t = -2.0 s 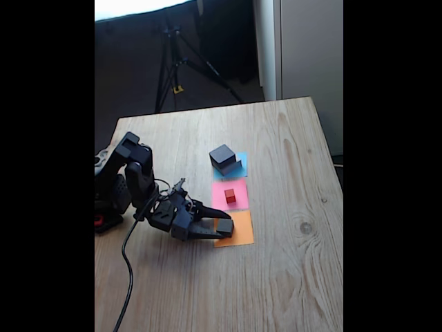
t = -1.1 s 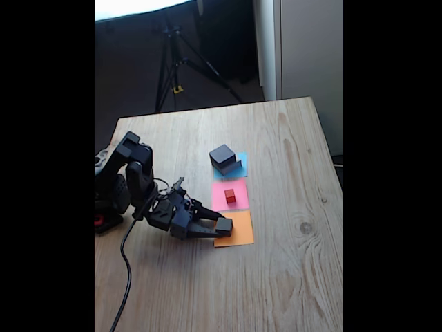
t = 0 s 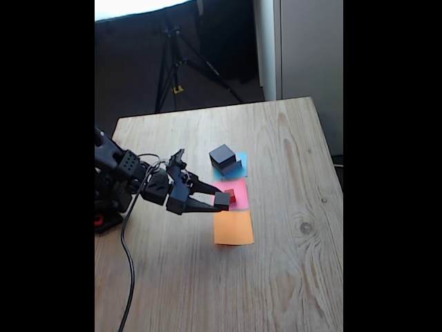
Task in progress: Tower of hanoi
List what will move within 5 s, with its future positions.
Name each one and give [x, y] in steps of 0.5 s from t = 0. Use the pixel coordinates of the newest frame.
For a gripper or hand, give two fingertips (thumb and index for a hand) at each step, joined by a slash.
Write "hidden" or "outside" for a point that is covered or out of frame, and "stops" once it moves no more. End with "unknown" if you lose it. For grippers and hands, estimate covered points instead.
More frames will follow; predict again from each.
small black cube: [222, 201] [202, 158] [183, 116] [180, 106] [195, 122] [214, 137] [220, 141] [219, 145] [219, 150] stops
black robot gripper: [222, 210]/[222, 193] [202, 168]/[202, 152] [182, 126]/[182, 111] [181, 115]/[179, 102] [197, 130]/[194, 117] [217, 144]/[212, 132] [224, 148]/[218, 136] [222, 153]/[217, 142] [225, 157]/[217, 146] [226, 158]/[217, 147] [226, 155]/[213, 140]

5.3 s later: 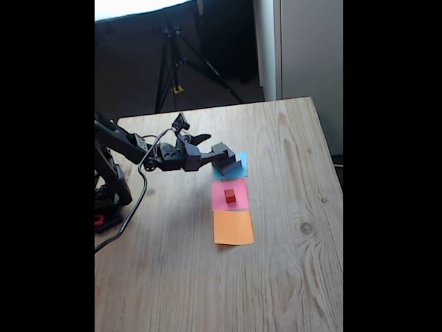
black robot gripper: [226, 154]/[211, 136] [218, 143]/[212, 135] [190, 127]/[189, 122] [173, 131]/[173, 125] [183, 158]/[184, 148] [212, 188]/[214, 170] [225, 197]/[226, 178] [227, 199]/[228, 179] [232, 202]/[231, 183] [235, 201]/[234, 185] [236, 201]/[235, 188]

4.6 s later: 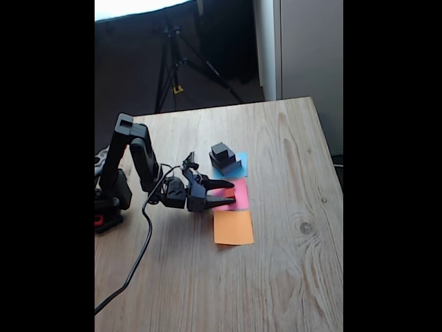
small red cube: [230, 195] [230, 195] [230, 195] [231, 190] [231, 176] [210, 143] [182, 115] [188, 121] [203, 135] [213, 143] [218, 141]
black robot gripper: [236, 201]/[235, 185] [236, 201]/[235, 189] [236, 201]/[234, 190] [237, 196]/[235, 186] [236, 183]/[233, 172] [214, 152]/[212, 140] [187, 124]/[183, 112] [193, 128]/[189, 118] [208, 141]/[204, 131] [220, 148]/[215, 138] [225, 146]/[219, 137]

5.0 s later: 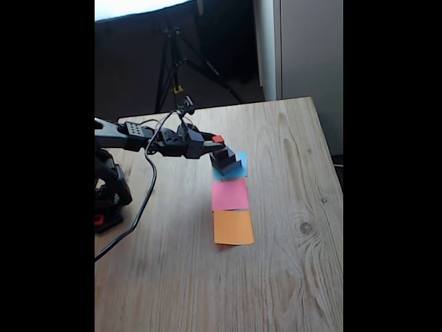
black robot gripper: [225, 146]/[219, 137] [224, 149]/[218, 140] [224, 150]/[218, 140] [223, 151]/[216, 139] [209, 137]/[203, 126] [192, 119]/[188, 110] [174, 101]/[172, 94] [138, 91]/[140, 73] [148, 120]/[148, 111] [160, 152]/[160, 146] [170, 183]/[172, 178]

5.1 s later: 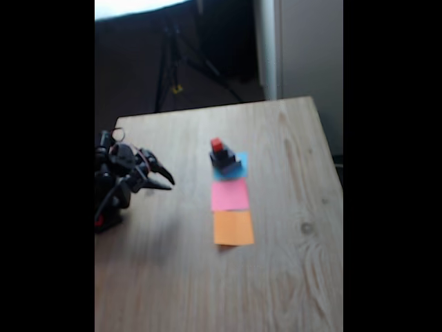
black robot gripper: [172, 189]/[175, 185] [172, 196]/[175, 193] [171, 203]/[175, 201] stops

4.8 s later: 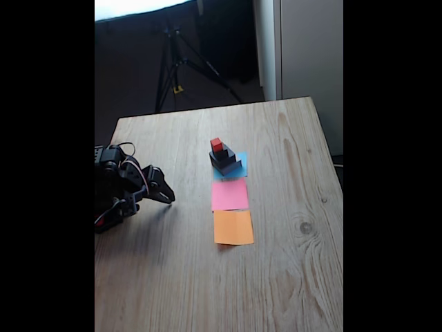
small red cube: [216, 145] [216, 145] [216, 145] hidden hidden hidden hidden hidden [254, 192] hidden hidden
medium black block: [222, 156] [222, 156] [222, 156] hidden hidden hidden hidden hidden hidden [229, 220] [229, 220]
large black block: [226, 163] [226, 163] [226, 163] [228, 185] [229, 208] [231, 226] [231, 227] hidden hidden [231, 227] [231, 227]
human hand: outside outside [180, 86]/[204, 87] [194, 132]/[218, 130] [208, 178]/[232, 172] [219, 214]/[243, 206] [218, 214]/[242, 207] [224, 203]/[242, 197] [224, 201]/[242, 195] [249, 185]/[265, 181] [266, 181]/[282, 176]

